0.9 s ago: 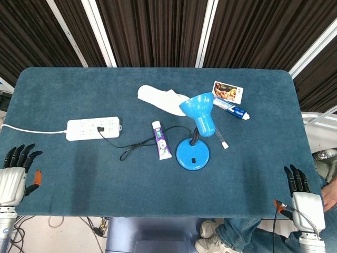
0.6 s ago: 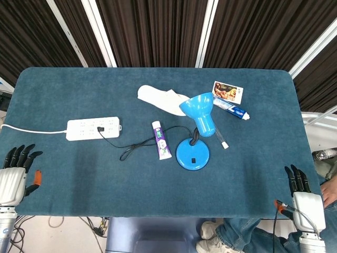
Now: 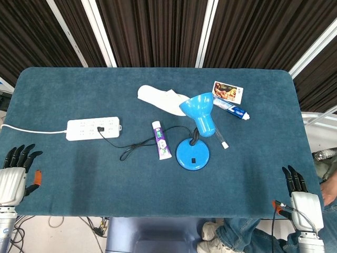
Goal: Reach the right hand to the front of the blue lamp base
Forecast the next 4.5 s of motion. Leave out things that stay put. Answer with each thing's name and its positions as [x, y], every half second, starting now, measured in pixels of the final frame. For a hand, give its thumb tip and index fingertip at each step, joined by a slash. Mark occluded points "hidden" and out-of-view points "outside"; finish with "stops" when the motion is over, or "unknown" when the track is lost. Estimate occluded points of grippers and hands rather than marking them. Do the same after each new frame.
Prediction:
right robot hand: [273, 201]/[283, 168] [257, 203]/[261, 168] [225, 190]/[218, 160] [209, 187]/[203, 160] [200, 185]/[194, 160] [200, 184]/[194, 160] [199, 185]/[193, 160] [200, 187]/[193, 161] [204, 186]/[198, 159] [222, 183]/[220, 154]

